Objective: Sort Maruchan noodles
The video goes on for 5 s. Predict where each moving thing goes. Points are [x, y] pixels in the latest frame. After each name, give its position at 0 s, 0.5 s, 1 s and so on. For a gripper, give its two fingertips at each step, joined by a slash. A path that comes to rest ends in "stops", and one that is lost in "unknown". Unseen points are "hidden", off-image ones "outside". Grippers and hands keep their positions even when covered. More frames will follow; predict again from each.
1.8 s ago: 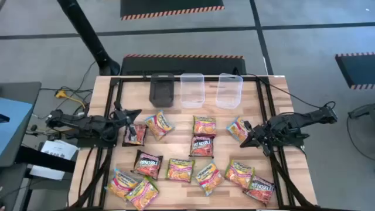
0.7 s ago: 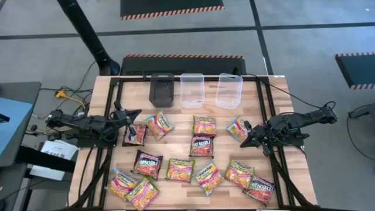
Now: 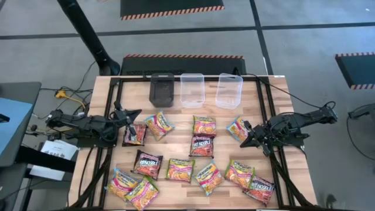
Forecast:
robot's right gripper: [241, 147]/[240, 146] [241, 147]/[240, 146] [241, 147]/[240, 146] [241, 147]/[240, 146] [241, 147]/[240, 146] [240, 147]/[240, 146] [240, 147]/[240, 146] [240, 146]/[240, 145] [240, 145]/[240, 145] [243, 143]/[240, 140] [258, 131]/[251, 123]

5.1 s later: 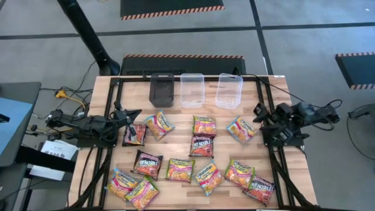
robot's right gripper: [261, 128]/[254, 120] [245, 108]/[245, 99] [238, 102]/[242, 96] [234, 112]/[239, 109] [229, 117]/[234, 115] [234, 126]/[241, 123] [235, 132]/[243, 129] [237, 134]/[244, 131] [240, 136]/[244, 133] [241, 134]/[242, 133] [239, 135]/[239, 135]

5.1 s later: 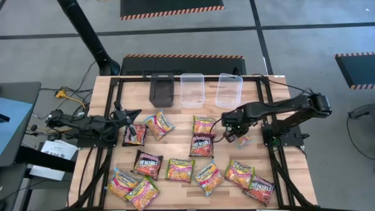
blue-edged Maruchan noodle packet: [241, 134] [233, 118] [226, 102] [218, 86] [229, 66] [231, 70] [232, 74] [233, 77] [234, 78] [234, 80] [234, 82]
robot's right gripper: [236, 136]/[236, 136] [219, 131]/[219, 131] [213, 113]/[213, 113] [220, 88]/[220, 88] [231, 73]/[231, 72] [230, 75]/[230, 75] [229, 82]/[229, 81] [231, 83]/[232, 81] [233, 83]/[234, 80] [234, 84]/[236, 79] [235, 87]/[236, 82]

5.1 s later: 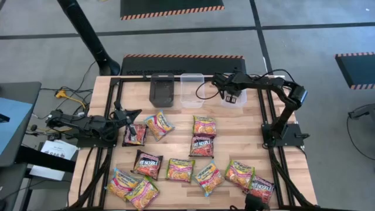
robot's right gripper: [235, 88]/[237, 82] [230, 98]/[233, 93] [233, 96]/[236, 92] [231, 96]/[234, 93] [231, 95]/[234, 93] [230, 98]/[233, 95] [229, 89]/[233, 87] [230, 91]/[234, 89] [229, 91]/[233, 88] [223, 95]/[226, 91] [216, 100]/[219, 96]

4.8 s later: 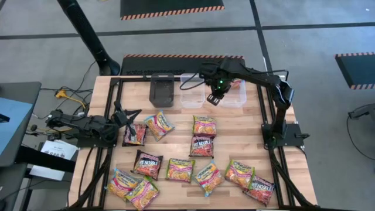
robot's left gripper: [142, 110]/[142, 110] [144, 114]/[144, 114] [143, 113]/[143, 113] [142, 111]/[142, 111] [133, 105]/[133, 107] [119, 95]/[118, 100] [141, 114]/[141, 119] [150, 130]/[150, 135] [152, 148]/[151, 152] [153, 153]/[153, 157] [152, 155]/[152, 159]
robot's right gripper: [219, 98]/[222, 94] [212, 101]/[214, 97] [221, 98]/[224, 94] [225, 97]/[229, 93] stops

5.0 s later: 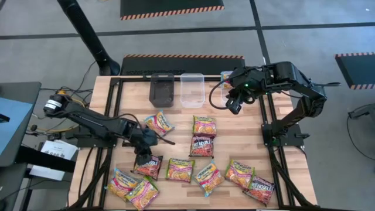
black and red noodle packet: [148, 165] [147, 165] [147, 165] [147, 165] [148, 165] [149, 166] [154, 161] [157, 153] [158, 149] stops
robot's left gripper: [152, 155]/[152, 159] [151, 153]/[151, 158] [149, 153]/[149, 157] [148, 155]/[148, 160] [148, 157]/[148, 158] [151, 161]/[151, 161] [155, 152]/[155, 152] [156, 146]/[156, 147] [157, 145]/[157, 146] [157, 139]/[158, 143] [158, 136]/[158, 140]

